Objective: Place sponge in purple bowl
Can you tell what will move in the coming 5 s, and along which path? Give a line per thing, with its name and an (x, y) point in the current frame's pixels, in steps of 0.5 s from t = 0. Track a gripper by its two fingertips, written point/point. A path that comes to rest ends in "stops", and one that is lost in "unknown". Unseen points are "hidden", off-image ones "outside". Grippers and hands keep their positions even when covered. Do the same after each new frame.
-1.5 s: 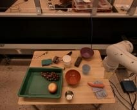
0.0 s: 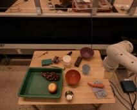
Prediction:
robot's right gripper: (104, 79)/(101, 67) (101, 75)/(98, 62) (86, 66)/(83, 53) (73, 64)/(70, 51) (73, 64)/(70, 51) (73, 59)/(70, 46) (68, 52)/(64, 39) (64, 50)/(58, 39) (56, 50)/(52, 43) (51, 57)/(42, 46) (50, 60)/(41, 50)

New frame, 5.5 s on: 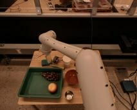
green sponge: (47, 62) (47, 62) (47, 62) (47, 62) (48, 63) (48, 64) (48, 64) (51, 58) (56, 47) (65, 40) (77, 39)
robot's right gripper: (49, 63)/(40, 54) (48, 65)/(41, 56) (48, 67)/(41, 58) (49, 68)/(42, 60) (49, 68)/(44, 63) (47, 65)/(47, 64) (47, 65)/(47, 64) (49, 59)/(49, 58) (53, 49)/(52, 48) (64, 37)/(64, 36) (79, 37)/(78, 36)

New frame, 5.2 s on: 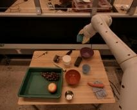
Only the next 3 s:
green sponge: (82, 39) (83, 41) (84, 44) (85, 46) (87, 48) (87, 50) (87, 49)
robot's right gripper: (81, 39)/(81, 38) (81, 39)/(81, 38) (82, 43)/(82, 43) (83, 46)/(83, 45) (86, 49)/(85, 47) (87, 54)/(84, 46) (87, 56)/(84, 45)

